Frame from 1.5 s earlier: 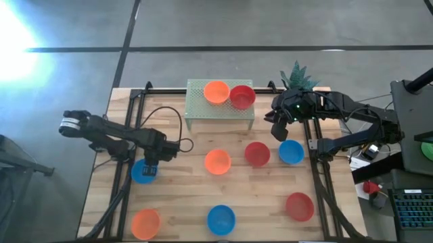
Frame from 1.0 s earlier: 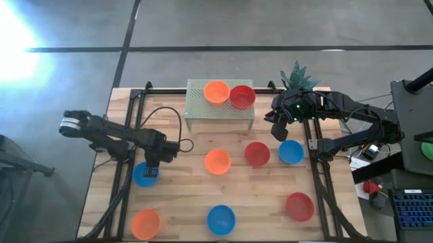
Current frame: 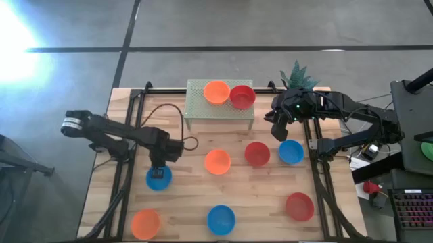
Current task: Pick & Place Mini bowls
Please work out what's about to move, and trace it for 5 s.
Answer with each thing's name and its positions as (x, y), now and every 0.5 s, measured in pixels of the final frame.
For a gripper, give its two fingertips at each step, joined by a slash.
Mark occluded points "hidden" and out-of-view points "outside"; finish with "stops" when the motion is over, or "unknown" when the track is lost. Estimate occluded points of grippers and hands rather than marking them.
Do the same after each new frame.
blue mini bowl: (159, 178) (171, 150) (184, 122) (192, 111) (194, 108) stops
robot's left gripper: (162, 166)/(162, 166) (176, 146)/(176, 146) (179, 111)/(179, 111) (190, 100)/(190, 100) (188, 96)/(188, 96) stops

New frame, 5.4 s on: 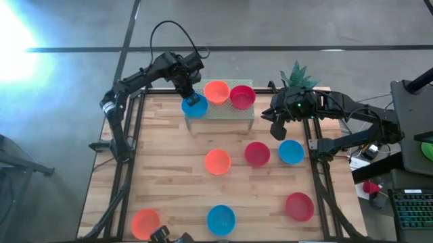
robot's left gripper: (188, 94)/(189, 96) (187, 90)/(188, 91) (182, 82)/(184, 84) (177, 101)/(178, 102) (182, 125)/(183, 126) (187, 135)/(187, 136) (191, 144)/(191, 145) stops
robot's right gripper: (261, 117)/(262, 114) (260, 116)/(261, 113) (259, 115)/(260, 112) (259, 115)/(260, 112) (259, 115)/(260, 113) (262, 118)/(263, 116) (268, 127)/(269, 126) (273, 139)/(275, 138) (278, 150)/(280, 149) (282, 154)/(284, 153) (278, 155)/(280, 155)

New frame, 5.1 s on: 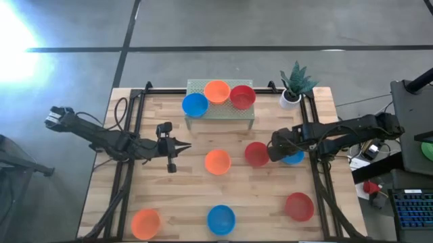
blue mini bowl: (291, 152) (291, 152) (289, 151) (287, 147) (285, 140) (277, 133) (272, 133) (264, 136) (255, 138) (247, 140) (244, 141)
robot's left gripper: (191, 144)/(191, 145) (191, 144)/(191, 145) (191, 144)/(191, 145) (191, 144)/(191, 145) (191, 144)/(191, 145) (191, 144)/(192, 145) (194, 137)/(195, 141) (210, 141)/(211, 145) (219, 139)/(221, 143) (227, 137)/(229, 141) (231, 134)/(233, 138)
robot's right gripper: (279, 156)/(280, 155) (277, 156)/(279, 156) (276, 157)/(278, 156) (276, 153)/(276, 153) (275, 148)/(275, 148) (270, 142)/(270, 141) (270, 145)/(270, 145) (263, 151)/(263, 151) (251, 151)/(251, 151) (247, 151)/(247, 151) (248, 152)/(248, 152)

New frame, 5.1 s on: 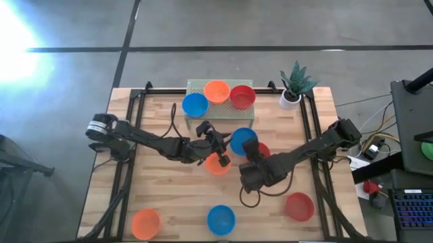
blue mini bowl: (244, 141) (244, 142) (244, 143) (244, 144) (243, 146) (239, 148) (236, 146) (221, 137) (200, 114) (194, 101) (195, 103)
robot's left gripper: (231, 134)/(233, 138) (233, 136)/(235, 139) (233, 137)/(235, 140) (234, 139)/(234, 139) (234, 139)/(234, 139) (233, 138)/(233, 138) (231, 136)/(231, 136) (214, 126)/(214, 126) (190, 100)/(190, 100) (185, 90)/(185, 90) (189, 94)/(189, 94)
robot's right gripper: (248, 153)/(248, 153) (248, 153)/(248, 153) (248, 153)/(248, 153) (247, 153)/(247, 153) (248, 156)/(248, 155) (250, 159)/(248, 155) (246, 169)/(245, 165) (252, 163)/(251, 160) (260, 156)/(259, 152) (268, 151)/(267, 148) (272, 149)/(271, 146)

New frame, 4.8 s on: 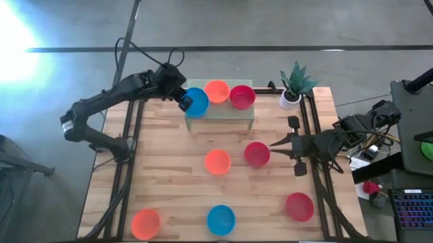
robot's left gripper: (187, 92)/(187, 92) (189, 94)/(189, 94) (188, 92)/(190, 94) (188, 88)/(190, 91) (190, 94)/(190, 94) (190, 95)/(190, 95) (197, 92)/(197, 92) (196, 90)/(196, 90) (192, 108)/(192, 108) (182, 126)/(182, 126) (177, 133)/(177, 133)

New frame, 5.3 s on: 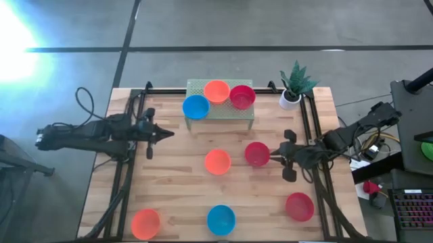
red mini bowl: (257, 154) (257, 154) (257, 154) (257, 154) (257, 154) (258, 154) (259, 154) (257, 153) (254, 141) (249, 121) (245, 100)
robot's left gripper: (174, 133)/(174, 133) (164, 134)/(164, 134) (163, 136)/(163, 136) (166, 143)/(166, 143) (167, 144)/(167, 144) (167, 144)/(167, 144) (167, 144)/(167, 144) (167, 144)/(167, 144) (167, 144)/(167, 144) (167, 144)/(167, 144) (167, 137)/(167, 137)
robot's right gripper: (269, 158)/(269, 156) (269, 161)/(269, 158) (267, 160)/(267, 157) (264, 153)/(267, 148) (268, 149)/(272, 145) (268, 150)/(272, 146) (266, 151)/(270, 148) (266, 148)/(266, 148) (265, 132)/(265, 132) (262, 98)/(262, 98) (252, 84)/(252, 84)

